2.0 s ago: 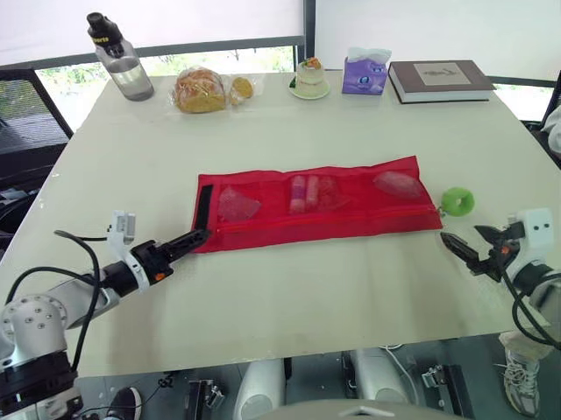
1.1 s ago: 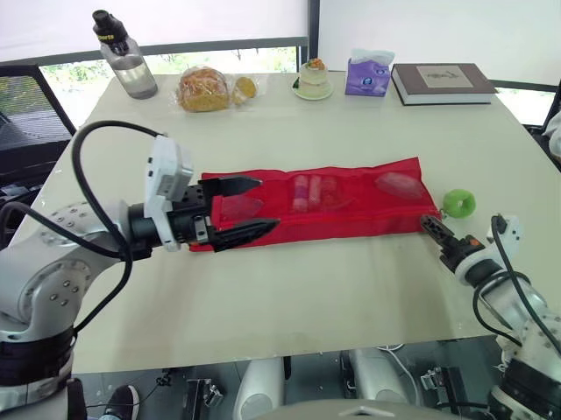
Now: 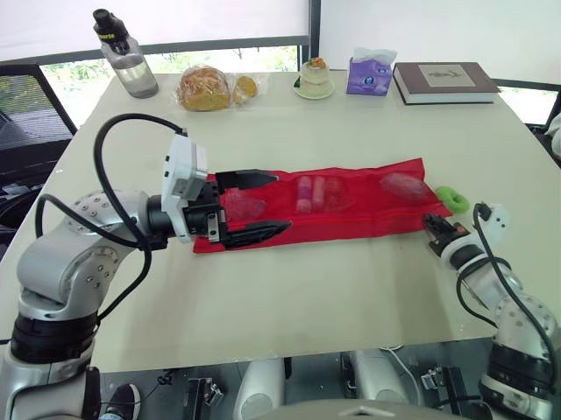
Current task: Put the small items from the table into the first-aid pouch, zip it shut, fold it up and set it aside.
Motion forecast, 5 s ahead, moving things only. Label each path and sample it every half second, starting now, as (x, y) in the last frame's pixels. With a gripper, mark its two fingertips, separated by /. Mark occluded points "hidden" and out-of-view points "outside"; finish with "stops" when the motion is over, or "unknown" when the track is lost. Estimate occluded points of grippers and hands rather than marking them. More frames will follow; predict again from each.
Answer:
red first-aid pouch: (319, 206) (322, 213) (320, 216) (316, 217) (316, 218) (319, 218) (319, 219) (309, 218) (297, 217) (293, 215) (315, 208)
left gripper: (292, 224)/(279, 178) (286, 216)/(274, 170) (276, 216)/(261, 175) (264, 220)/(241, 187) (232, 223)/(207, 213) (239, 230)/(224, 230) (250, 227)/(242, 231) (238, 225)/(232, 229) (220, 224)/(216, 227) (220, 216)/(218, 219) (286, 187)/(283, 189)
right gripper: (425, 214)/(428, 218) (386, 213)/(389, 215) (358, 228)/(361, 213) (339, 255)/(341, 213) (345, 237)/(355, 188) (346, 227)/(357, 175) (348, 222)/(360, 171) (345, 218)/(355, 177) (340, 213)/(347, 185) (333, 212)/(337, 198) (316, 226)/(317, 221)

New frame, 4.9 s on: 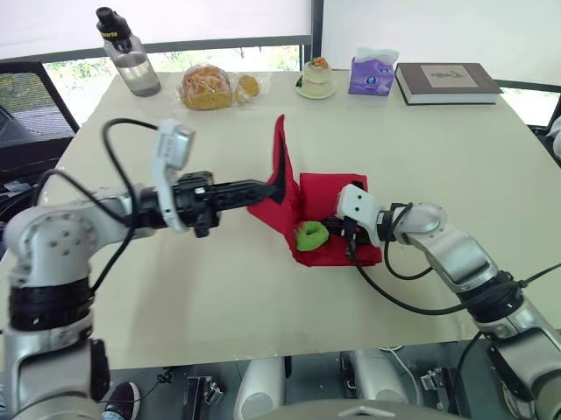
red first-aid pouch: (314, 208) (321, 207) (325, 208) (337, 209) (341, 213) (344, 217) (345, 216) (350, 219) (356, 220) (353, 221) (350, 221)
left gripper: (277, 188)/(274, 190) (323, 183)/(320, 186) (326, 185)/(323, 187) (363, 205)/(360, 203) (375, 217)/(372, 214) (386, 217)/(379, 205) (398, 194)/(382, 184) (395, 210)/(390, 205) (398, 220)/(395, 217) (403, 265)/(401, 261) (380, 229)/(377, 226)
right gripper: (317, 226)/(319, 221) (309, 225)/(311, 220) (333, 207)/(335, 205) (412, 217)/(414, 214) (427, 232)/(443, 207) (420, 234)/(440, 201) (422, 242)/(442, 208) (424, 245)/(443, 211) (426, 252)/(445, 218) (432, 258)/(450, 223) (432, 255)/(450, 220)

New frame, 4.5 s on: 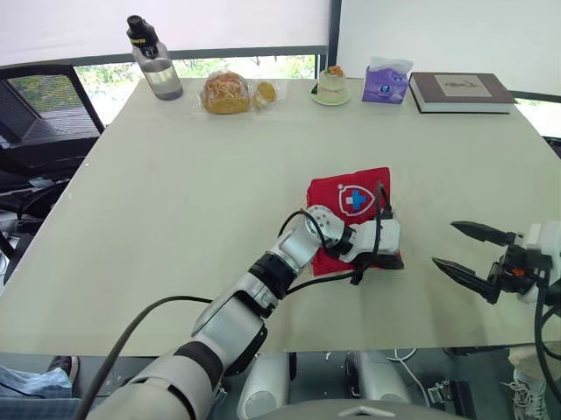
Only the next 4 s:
red first-aid pouch: (353, 221) (350, 221) (346, 221) (343, 221) (342, 220) (343, 220) (341, 218) (386, 175) (430, 144)
left gripper: (403, 265)/(401, 261) (380, 229)/(377, 226) (356, 194)/(353, 191) (331, 162)/(327, 160) (291, 175)/(287, 158) (257, 224)/(248, 182) (256, 234)/(244, 185) (265, 198)/(247, 154) (279, 166)/(256, 128)
right gripper: (432, 258)/(450, 223) (432, 255)/(450, 220) (433, 253)/(451, 218) (431, 236)/(450, 206) (413, 216)/(432, 193) (382, 226)/(398, 208) (366, 239)/(376, 232) (390, 195)/(395, 197) (416, 156)/(420, 160)

